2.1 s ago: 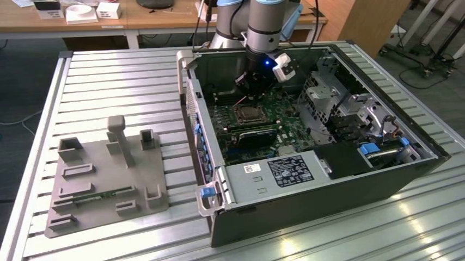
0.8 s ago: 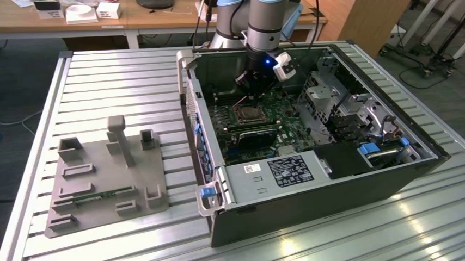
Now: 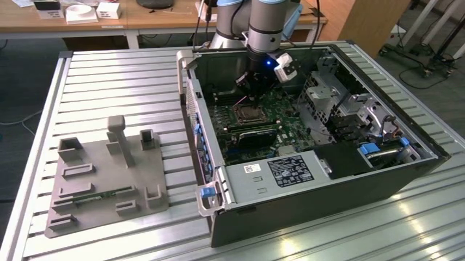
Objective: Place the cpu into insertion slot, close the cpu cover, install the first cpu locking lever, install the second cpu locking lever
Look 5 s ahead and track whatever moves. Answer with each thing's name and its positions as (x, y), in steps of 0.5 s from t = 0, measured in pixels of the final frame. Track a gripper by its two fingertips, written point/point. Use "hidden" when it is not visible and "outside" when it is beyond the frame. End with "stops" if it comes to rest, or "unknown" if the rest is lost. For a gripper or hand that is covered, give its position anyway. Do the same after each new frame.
gripper: (255, 105)/(255, 105) (256, 106)/(256, 106) (256, 107)/(256, 107) (255, 108)/(255, 108) (252, 108)/(252, 108) (251, 108)/(251, 108) (252, 105)/(252, 105) (251, 102)/(251, 102) (250, 101)/(250, 101) (246, 99)/(246, 99) (245, 98)/(244, 98)

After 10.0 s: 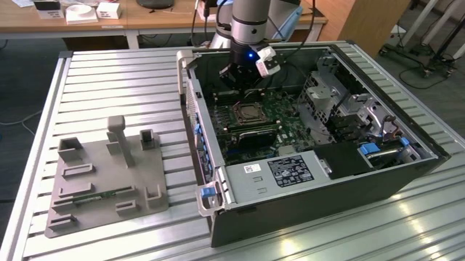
gripper: (241, 99)/(241, 99) (241, 99)/(241, 99) (241, 100)/(241, 100) (242, 101)/(242, 101) (244, 101)/(244, 101) stops

